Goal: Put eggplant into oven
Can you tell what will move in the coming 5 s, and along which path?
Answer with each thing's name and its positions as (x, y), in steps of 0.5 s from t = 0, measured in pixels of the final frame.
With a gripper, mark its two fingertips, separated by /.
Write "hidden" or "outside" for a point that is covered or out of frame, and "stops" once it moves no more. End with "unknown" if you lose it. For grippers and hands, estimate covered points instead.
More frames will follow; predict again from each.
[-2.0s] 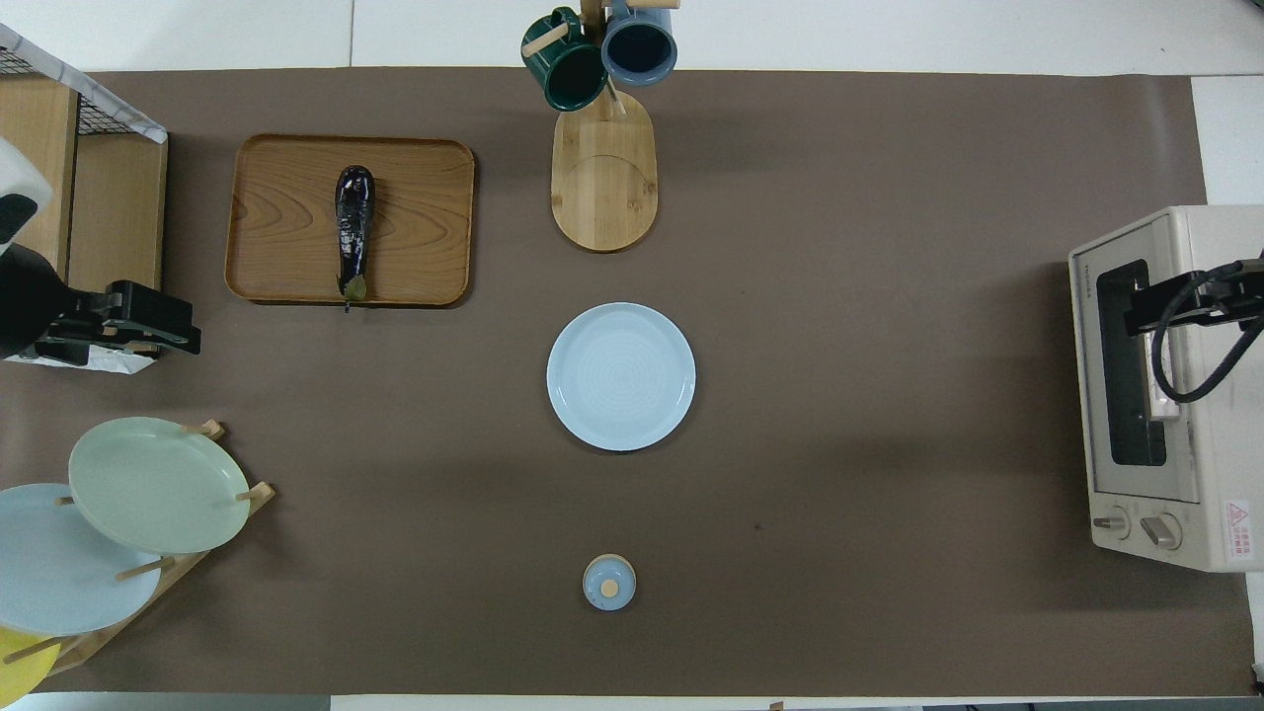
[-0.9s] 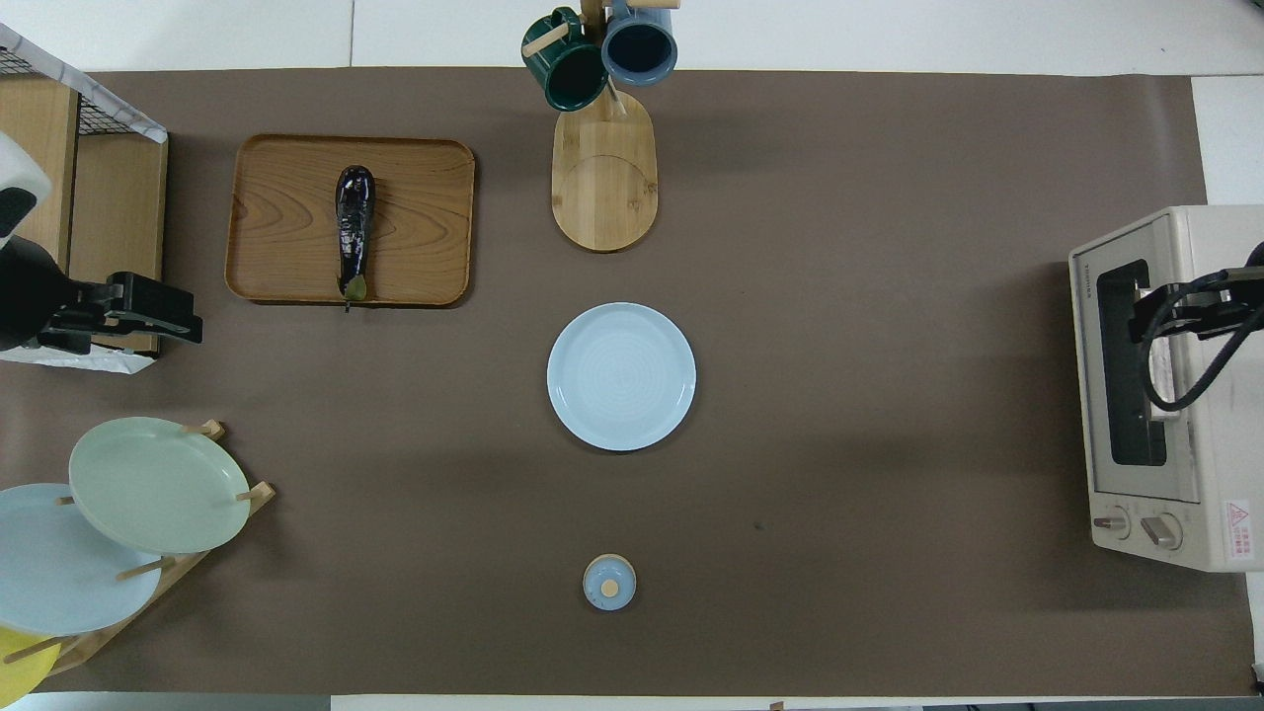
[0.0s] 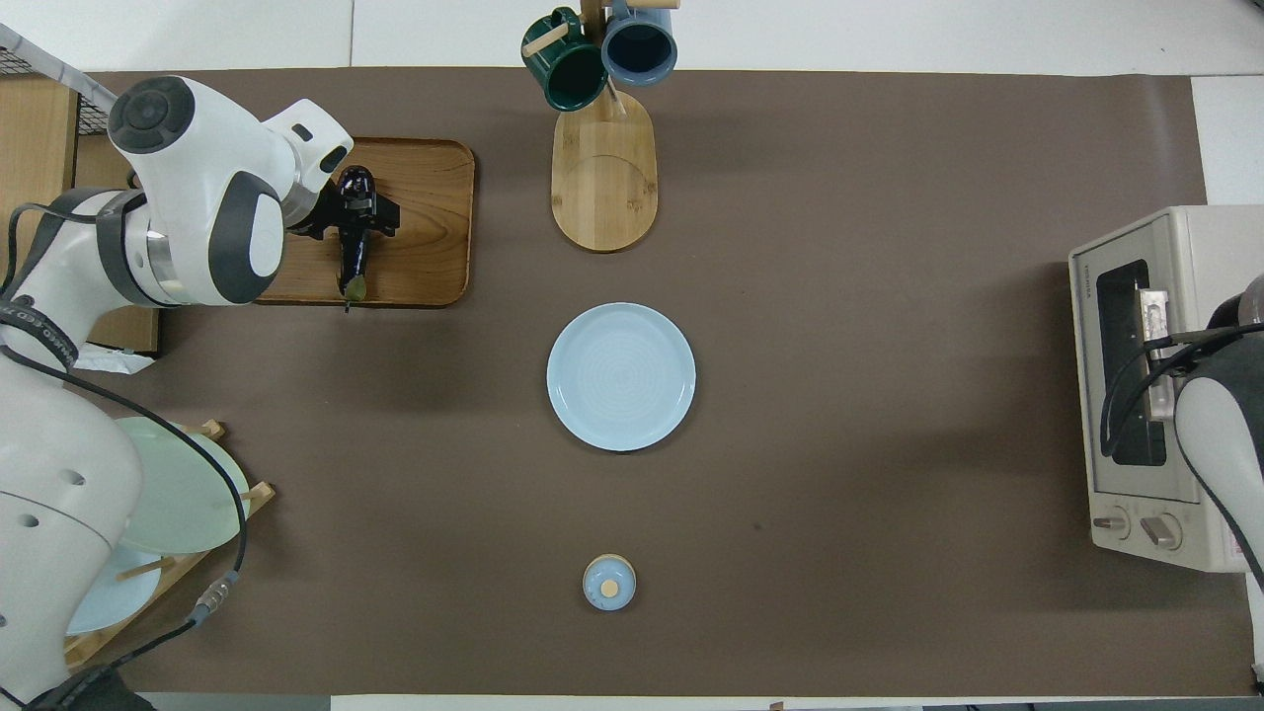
dark purple eggplant: (354, 233) (354, 233) (365, 233) (364, 229) (430, 262) (584, 359) (621, 401) stops
toaster oven door: (1134, 361) (1134, 361) (1108, 361) (1063, 365) (1029, 370) stops
robot's left gripper: (383, 224)/(317, 229) (385, 221)/(322, 221) (380, 226)/(346, 225) (366, 219)/(338, 219) (436, 248)/(404, 253) (613, 352)/(582, 355) (639, 390)/(610, 391) (634, 388)/(606, 389) (573, 312)/(497, 320) (360, 253)/(273, 264) (243, 295)/(146, 301)
robot's right gripper: (1180, 365)/(1179, 365) (1169, 366)/(1168, 366) (1123, 364)/(1122, 364) (1019, 346)/(1019, 346) (951, 352)/(950, 352) (941, 351)/(939, 351) (918, 340)/(872, 343) (940, 326)/(867, 329) (908, 320)/(833, 323) (705, 331)/(627, 328) (596, 362)/(524, 363)

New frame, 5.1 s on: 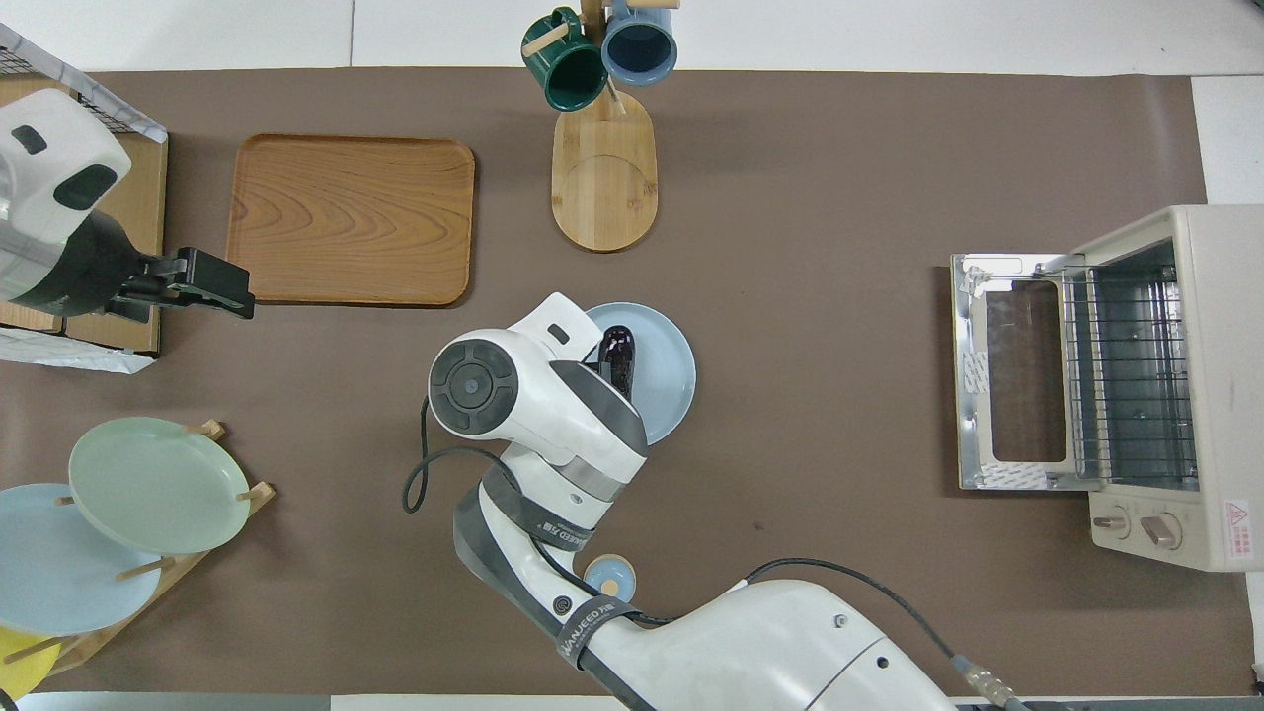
dark purple eggplant: (616, 393) (621, 392) (681, 373) (901, 302) (1049, 362) (1120, 363) hidden hidden hidden (1134, 361) (1134, 361)
light blue plate: (620, 375) (622, 375) (678, 361) (883, 313) (1028, 363) (1104, 363) hidden hidden hidden (1132, 350) (1132, 350)
robot's left gripper: (242, 302)/(143, 307) (247, 322)/(148, 327) (247, 336)/(148, 340) (241, 327)/(141, 331) (245, 340)/(145, 343) (238, 357)/(135, 359) (239, 357)/(135, 359) (233, 356)/(130, 359) stops
robot's right gripper: (588, 371)/(518, 374) (572, 371)/(537, 374) (596, 356)/(593, 356) (791, 302)/(788, 302) (934, 355)/(931, 355) (1019, 361)/(1016, 362) (1045, 364)/(1042, 365) (1063, 369)/(1041, 375) (1019, 343)/(968, 358) (907, 349)/(906, 349) (917, 366)/(916, 366)

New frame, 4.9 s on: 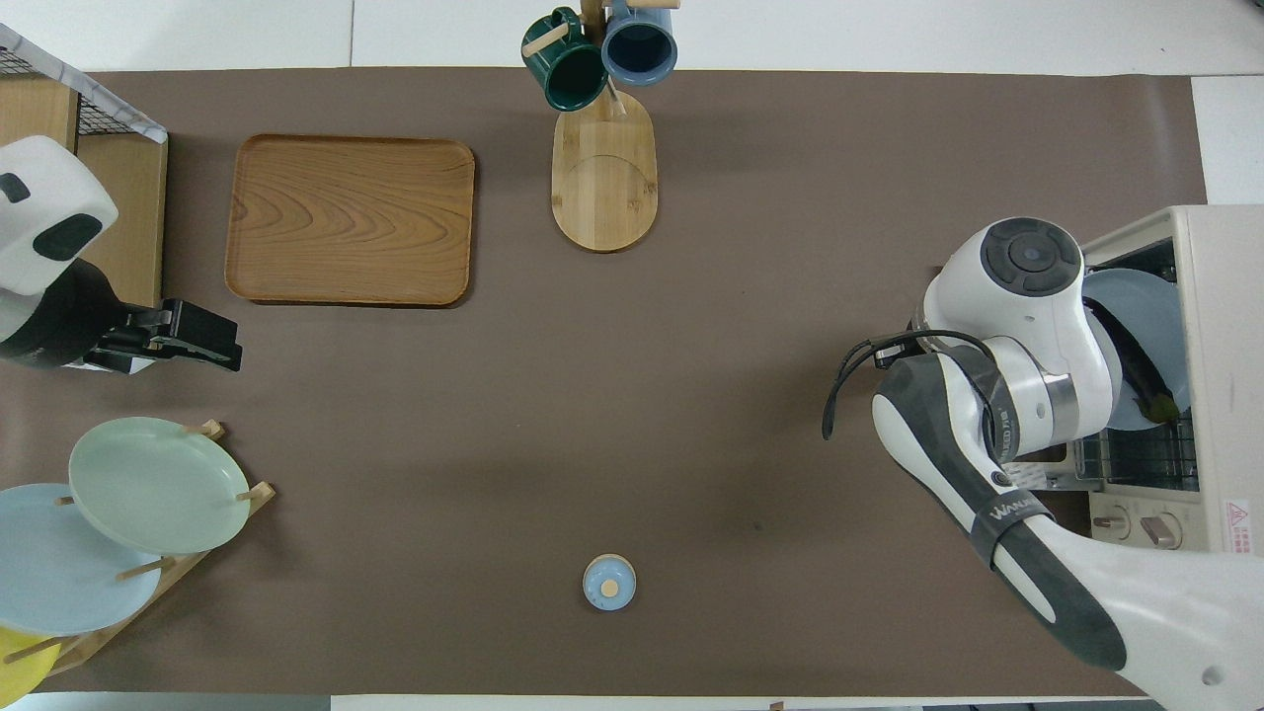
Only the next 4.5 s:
light blue plate: (1132, 350) (1132, 350) (1133, 349) (1140, 348) hidden (1187, 348) stops
toaster oven door: (1023, 371) (1023, 371) (1024, 371) (1039, 367) (1134, 361) stops
robot's right gripper: (912, 364)/(911, 365) (937, 372)/(937, 372) (948, 371)/(947, 371) (1049, 351)/(1048, 351) (1163, 344)/(1152, 348) (1224, 298)/(1134, 319) (1224, 312)/(1121, 334) (1249, 341)/(1142, 361) stops

